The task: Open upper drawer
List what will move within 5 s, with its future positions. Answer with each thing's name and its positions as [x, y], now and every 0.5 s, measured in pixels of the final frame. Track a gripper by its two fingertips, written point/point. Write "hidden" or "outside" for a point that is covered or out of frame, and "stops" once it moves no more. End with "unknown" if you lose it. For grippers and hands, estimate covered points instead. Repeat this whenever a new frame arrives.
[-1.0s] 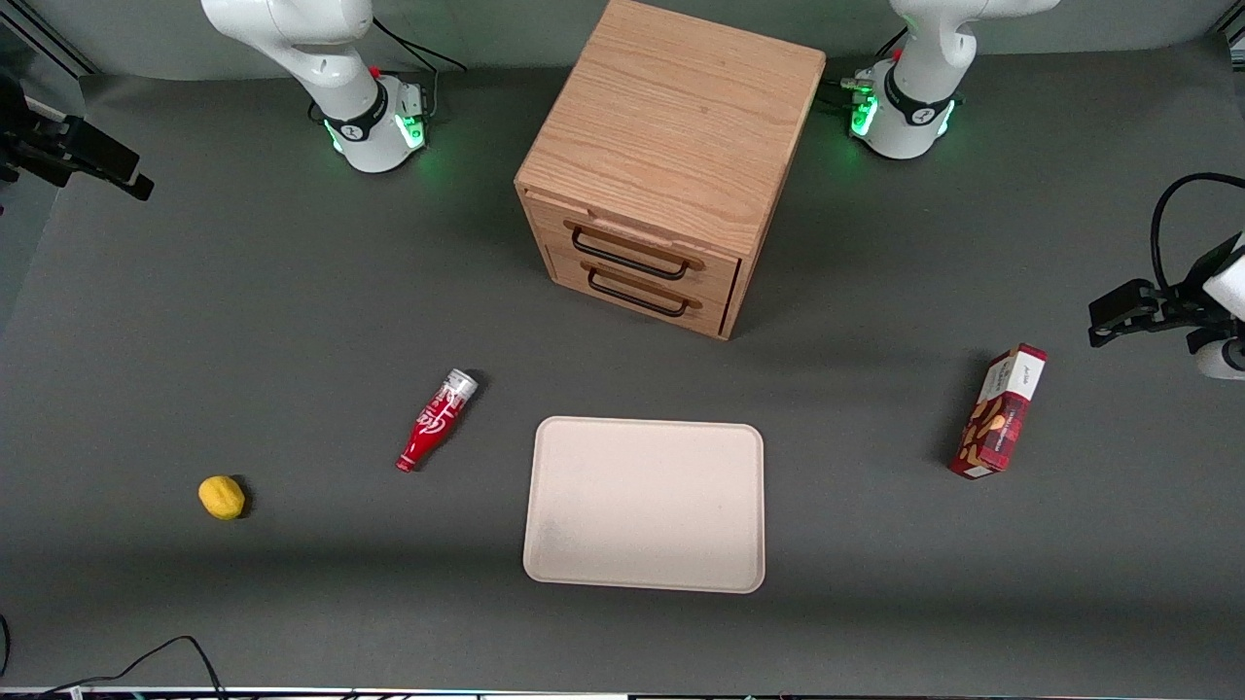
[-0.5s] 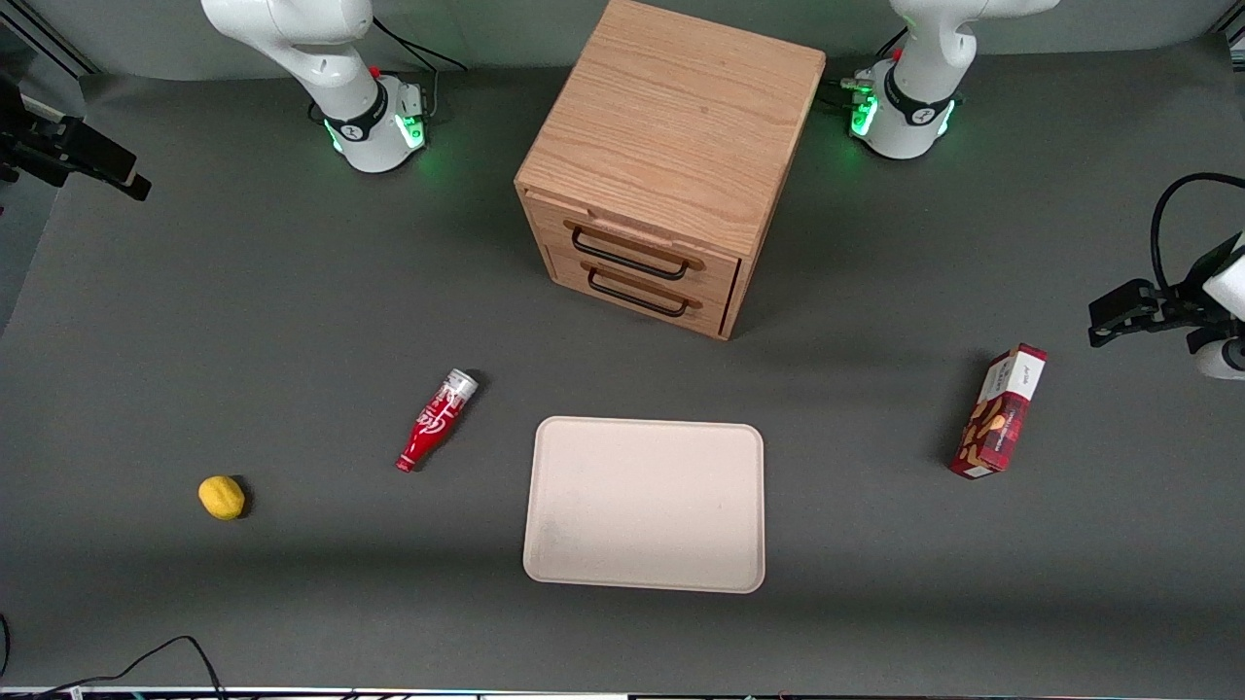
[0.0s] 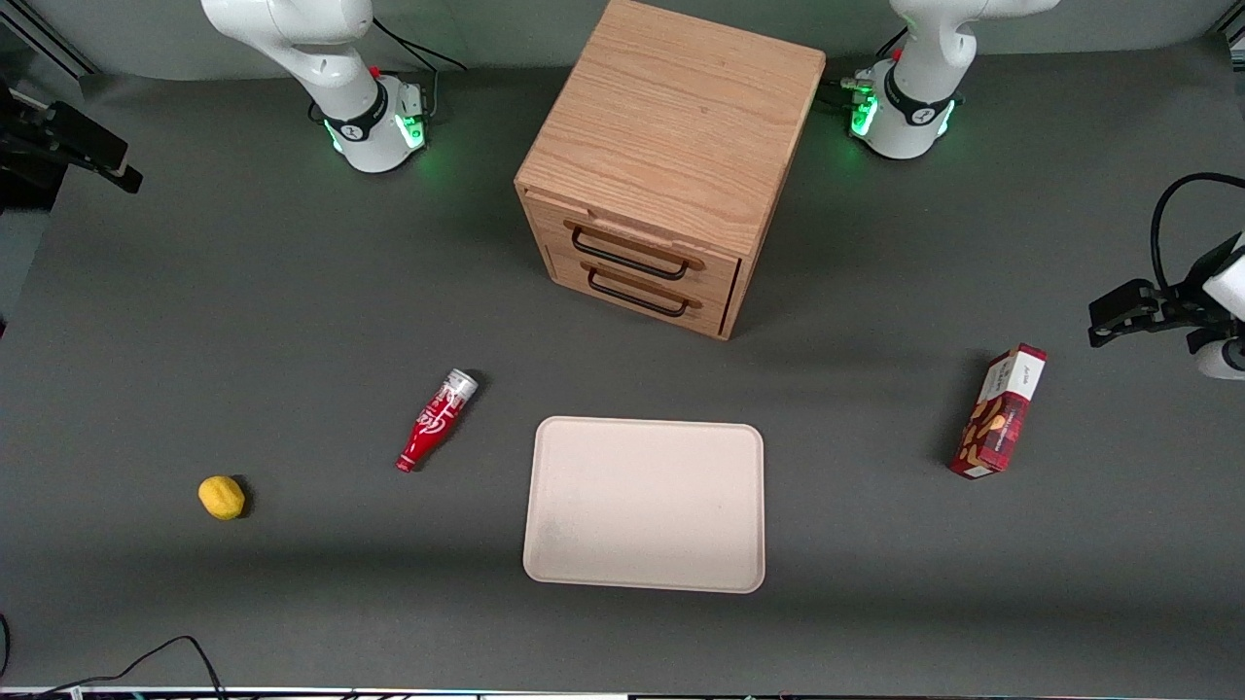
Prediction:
wooden upper drawer with black handle: [656, 179] [656, 179] [656, 179] [656, 179] [656, 179] [656, 179] [656, 179] [654, 183] [648, 195] [642, 211] [635, 227]
gripper: [58, 181]/[137, 187] [95, 188]/[170, 170] [247, 197]/[308, 139] [418, 251]/[460, 185] [536, 304]/[574, 247] [577, 320]/[614, 270] [585, 307]/[620, 257] [597, 305]/[631, 256] [595, 319]/[629, 272] [584, 338]/[620, 292] [576, 355]/[614, 310]

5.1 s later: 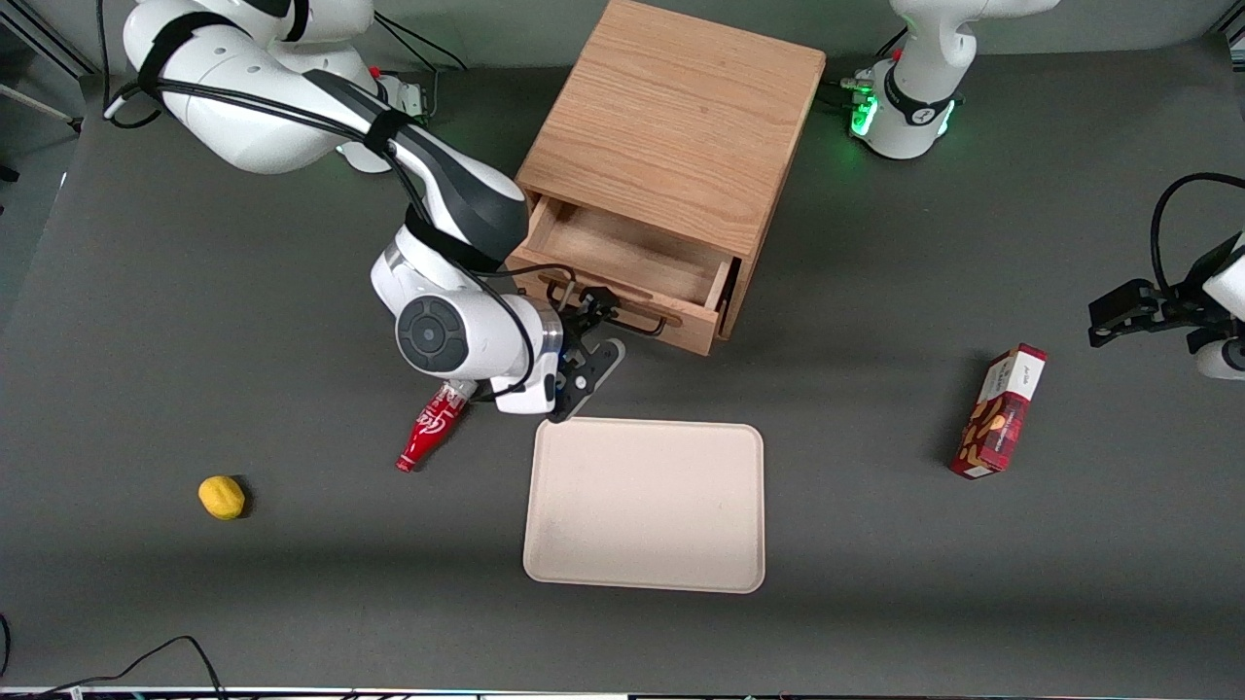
wooden upper drawer with black handle: [634, 229] [625, 252] [615, 274] [607, 293] [600, 312] stops
gripper: [575, 358]/[612, 314] [564, 380]/[604, 337] [550, 405]/[590, 363] [536, 427]/[576, 386] [513, 444]/[554, 402] [506, 441]/[545, 398] [500, 437]/[540, 391] [514, 456]/[555, 410] [507, 439]/[546, 390] [311, 349]/[379, 287] outside/[89, 127]

